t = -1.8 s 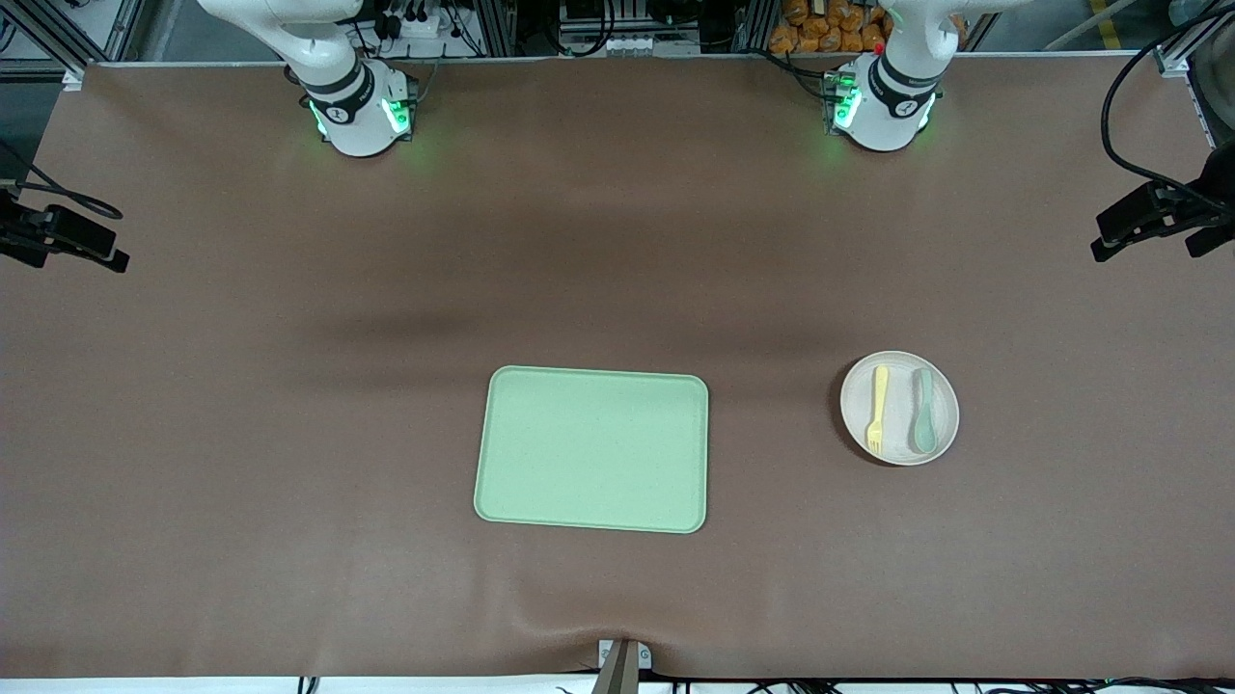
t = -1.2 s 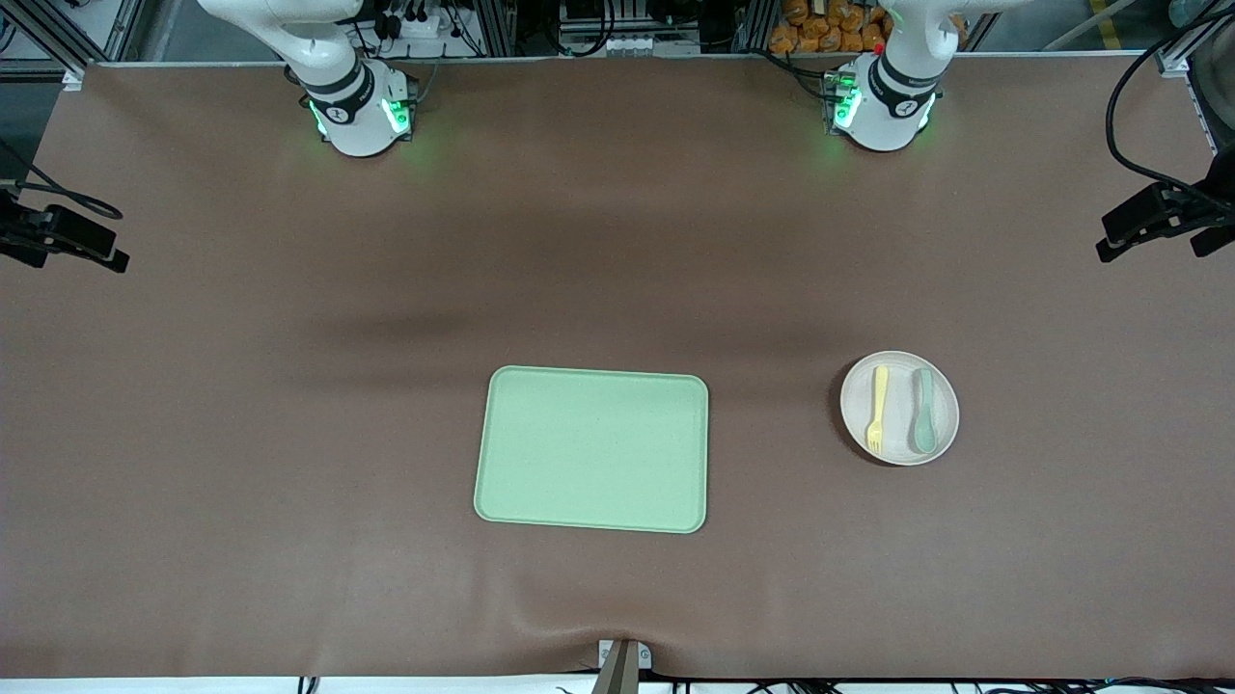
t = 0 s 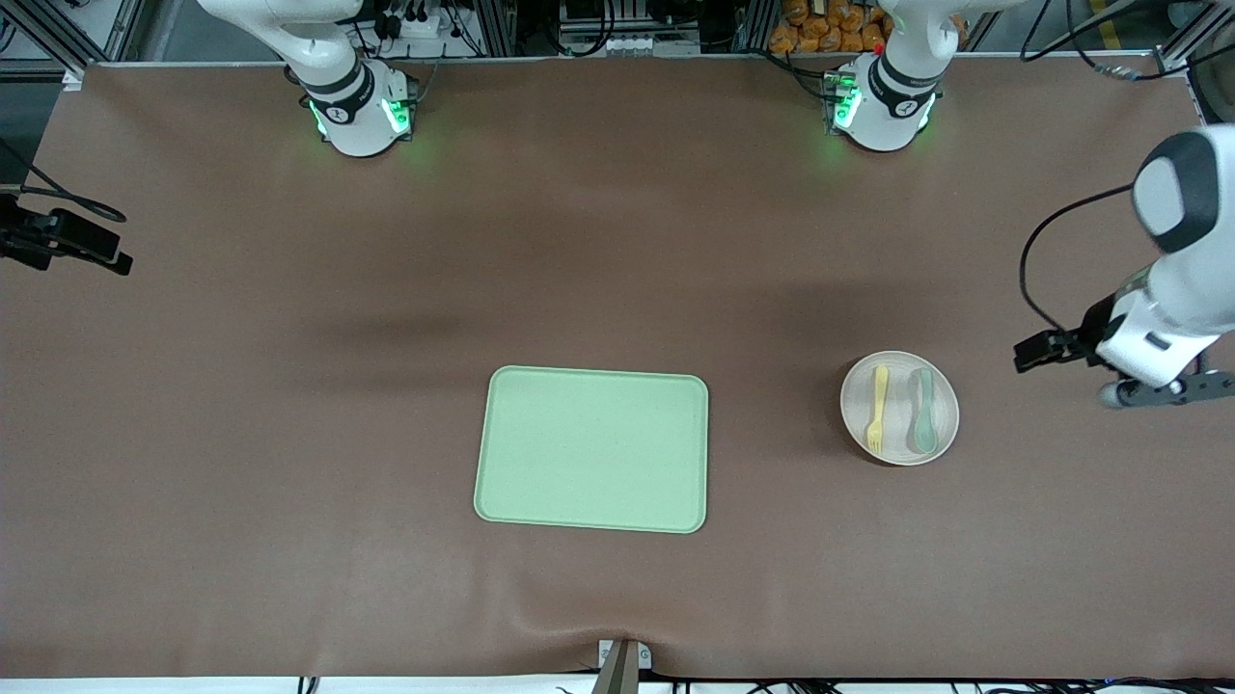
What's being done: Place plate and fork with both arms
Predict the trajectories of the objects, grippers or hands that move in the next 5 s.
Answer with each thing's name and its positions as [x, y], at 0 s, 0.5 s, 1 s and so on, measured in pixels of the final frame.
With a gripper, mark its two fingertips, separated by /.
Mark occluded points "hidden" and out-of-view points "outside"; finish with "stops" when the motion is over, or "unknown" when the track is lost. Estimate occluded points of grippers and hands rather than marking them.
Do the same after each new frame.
round beige plate: [899, 409] [899, 409] [899, 409] [899, 409] [896, 411] [867, 430] [839, 448] [735, 442] [654, 440] [625, 445] [624, 448]
yellow fork: [878, 407] [878, 407] [878, 407] [878, 407] [874, 409] [844, 429] [814, 448] [711, 443] [632, 442] [605, 447] [604, 450]
pale green spoon: [924, 411] [924, 411] [924, 411] [924, 411] [921, 413] [894, 432] [868, 450] [764, 445] [682, 443] [652, 447] [651, 450]
robot's left gripper: [1020, 368]/[1084, 361] [986, 403]/[1033, 396] [962, 408]/[998, 403] [953, 408]/[983, 404] [939, 410]/[959, 407] [932, 419]/[940, 418] [897, 448]/[900, 448] [794, 441]/[797, 441] [696, 440]/[698, 440] [674, 441]/[677, 440] [676, 448]/[685, 447]
robot's right gripper: [52, 263]/[127, 268] [70, 281]/[144, 284] [125, 327]/[190, 327] [181, 331]/[246, 326] [183, 327]/[247, 323] [183, 323]/[247, 319] [182, 323]/[246, 319] [180, 324]/[243, 320] [226, 340]/[288, 334] [292, 391]/[351, 382] [395, 421]/[450, 406]

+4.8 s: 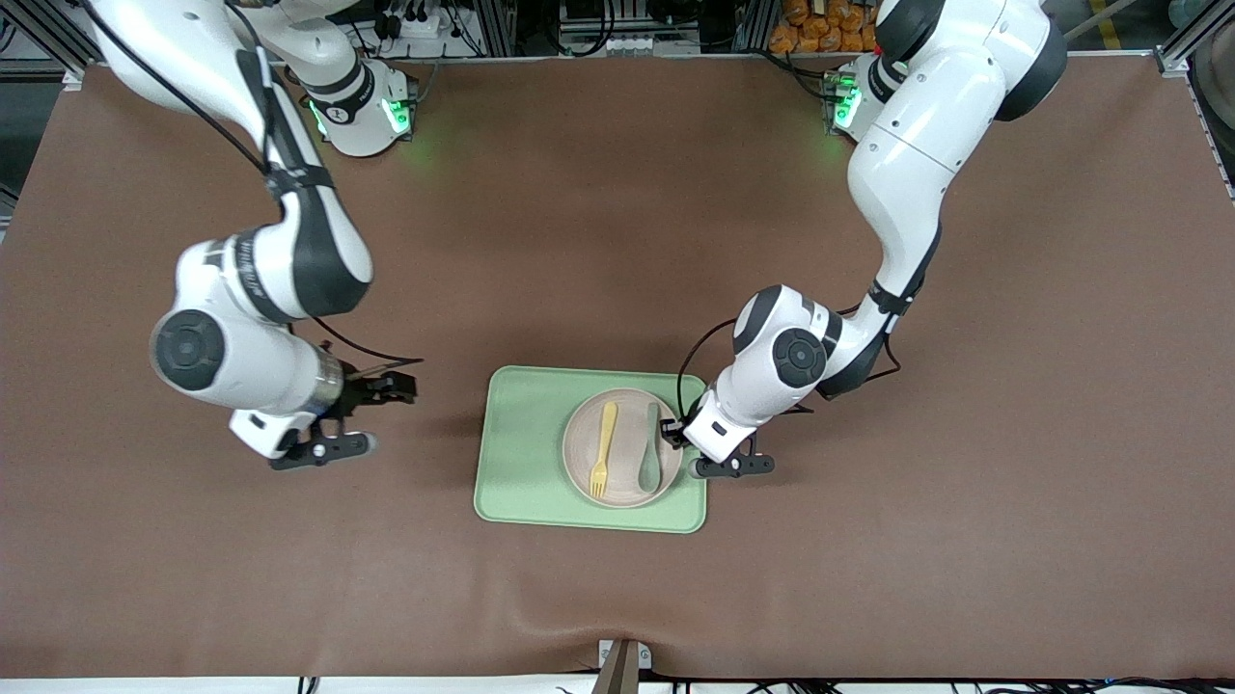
robot's left gripper: [675, 443]/[677, 443] [693, 462]/[724, 460] [856, 394]/[921, 382] [1056, 284]/[1123, 255] [1151, 280]/[1227, 256] [1148, 276]/[1229, 256] [1131, 271]/[1217, 255] [1100, 280]/[1187, 270] [1071, 281]/[1151, 276] stops
robot's right gripper: [351, 409]/[408, 397] [438, 430]/[491, 413] [510, 447]/[562, 426] [565, 457]/[614, 433] [581, 456]/[628, 431] [587, 449]/[634, 426] [584, 447]/[630, 427] [583, 447]/[630, 427] [583, 447]/[629, 426] [596, 446]/[619, 434] [603, 444]/[611, 440]

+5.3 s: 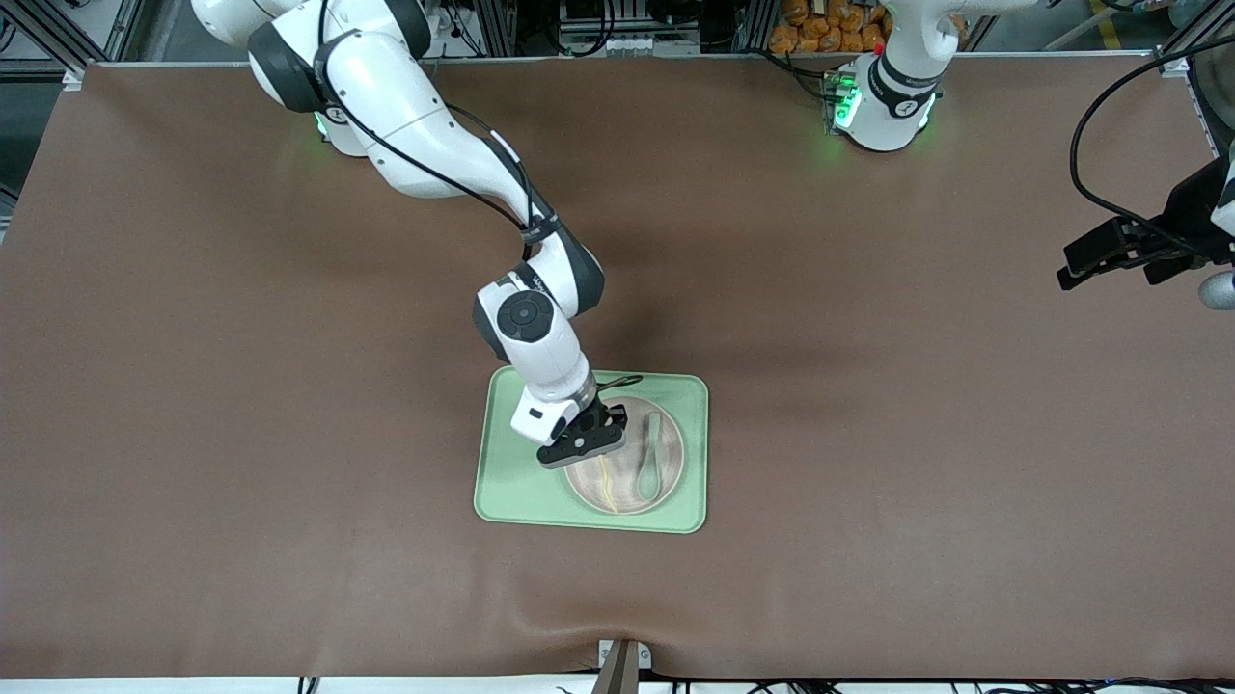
yellow fork: [606, 467] [548, 471] [525, 462] [522, 453] [518, 446] stops
robot's left gripper: [1065, 283]/[1144, 277] [1065, 283]/[1144, 277] [1066, 285]/[1145, 279] [1062, 288]/[1141, 282] [1048, 296]/[1128, 288] [1038, 304]/[1117, 296] [1049, 306]/[1129, 297] stops
robot's right gripper: [595, 453]/[603, 450] [551, 449]/[560, 447] [524, 435]/[532, 435] [523, 431]/[531, 431] [521, 428]/[531, 428] [500, 426]/[544, 428] [421, 428]/[476, 428] [270, 391]/[332, 391] [111, 329]/[177, 328] [87, 277]/[162, 271] [77, 264]/[152, 261]

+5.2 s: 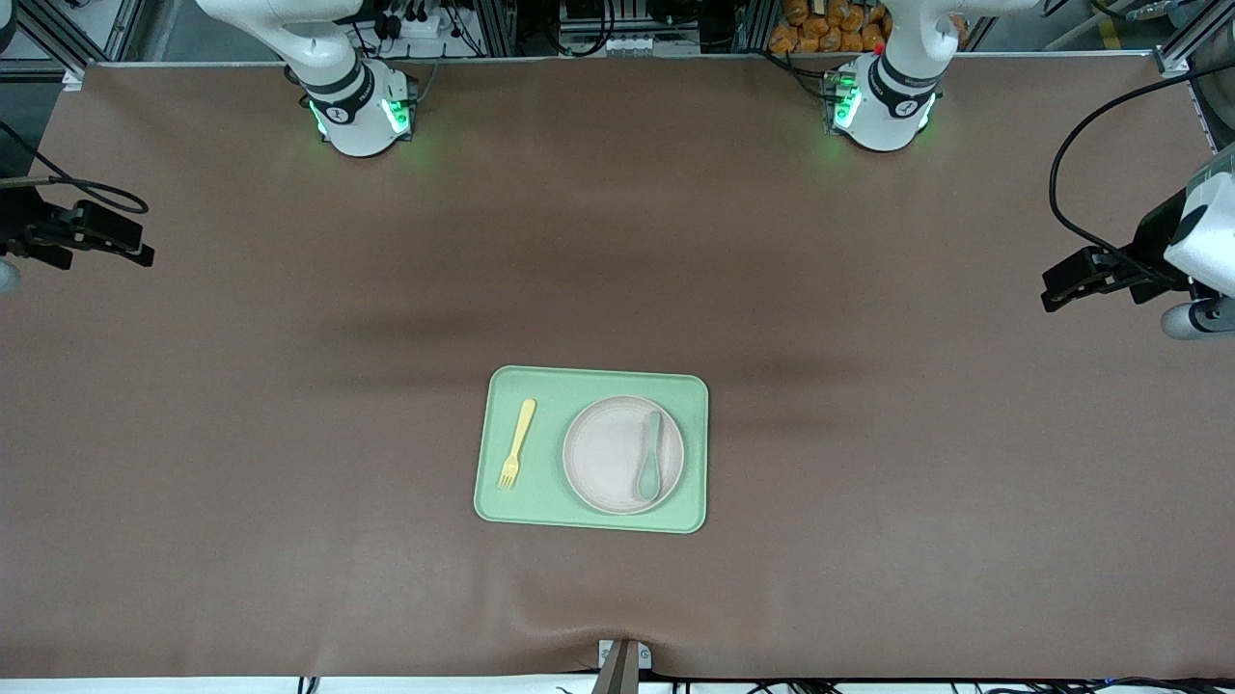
robot's left gripper: [1050, 304]/[1130, 296] [1050, 304]/[1131, 296] [1048, 304]/[1128, 296] [1049, 311]/[1129, 302] [1054, 313]/[1135, 304] [1060, 314]/[1140, 304] [1055, 316]/[1135, 307] [1049, 317]/[1129, 308] [1055, 316]/[1136, 307] [1068, 313]/[1150, 303] [1087, 298]/[1169, 286]

